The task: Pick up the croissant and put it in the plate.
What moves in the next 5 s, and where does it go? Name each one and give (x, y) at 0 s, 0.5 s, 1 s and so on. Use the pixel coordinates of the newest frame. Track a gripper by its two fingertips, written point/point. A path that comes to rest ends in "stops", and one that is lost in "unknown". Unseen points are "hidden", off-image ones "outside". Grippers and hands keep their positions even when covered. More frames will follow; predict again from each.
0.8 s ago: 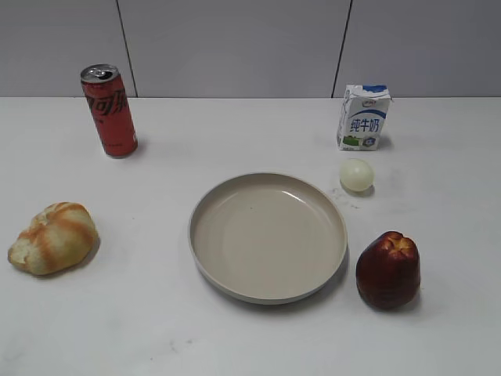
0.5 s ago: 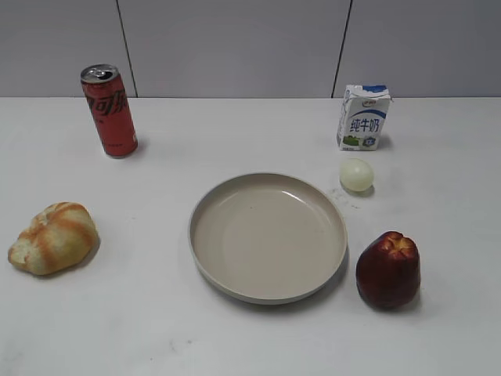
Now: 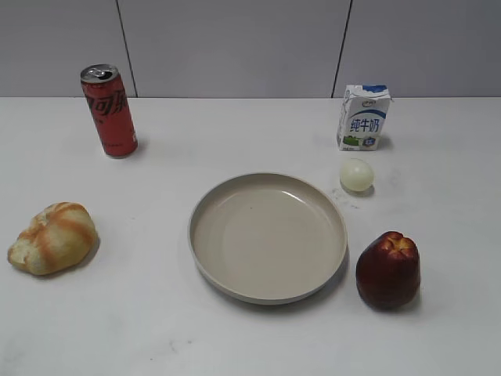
golden striped croissant: (53, 238) (53, 238) (53, 239) (52, 240) (50, 241) (45, 215) (125, 136) (234, 195) (250, 214) stops
robot's left gripper: outside outside outside/(45, 224) (42, 232)/(82, 243) (55, 250)/(87, 258) (56, 245)/(72, 250) (136, 135)/(149, 145) (257, 198)/(267, 212) (258, 199)/(287, 235) (250, 127)/(278, 156) (71, 45)/(109, 58)

